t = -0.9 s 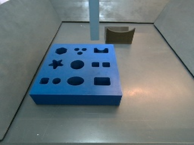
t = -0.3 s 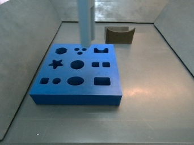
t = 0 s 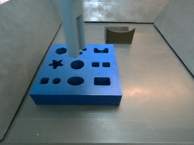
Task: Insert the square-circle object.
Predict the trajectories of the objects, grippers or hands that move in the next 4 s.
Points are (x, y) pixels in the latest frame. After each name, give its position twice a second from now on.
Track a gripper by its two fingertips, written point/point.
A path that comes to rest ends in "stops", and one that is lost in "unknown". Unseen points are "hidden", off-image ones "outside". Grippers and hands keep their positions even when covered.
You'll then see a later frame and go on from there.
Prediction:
light blue square-circle peg: (73, 24) (55, 24) (43, 27) (39, 38) (40, 50) (37, 54) (41, 61) (42, 65) (42, 68)
robot gripper: outside (50, 8)/(46, 4) (45, 19)/(43, 13) (39, 35)/(40, 28) (38, 48)/(40, 40) (34, 53)/(37, 45) (37, 59)/(40, 52) (40, 65)/(43, 57) (40, 67)/(43, 60)

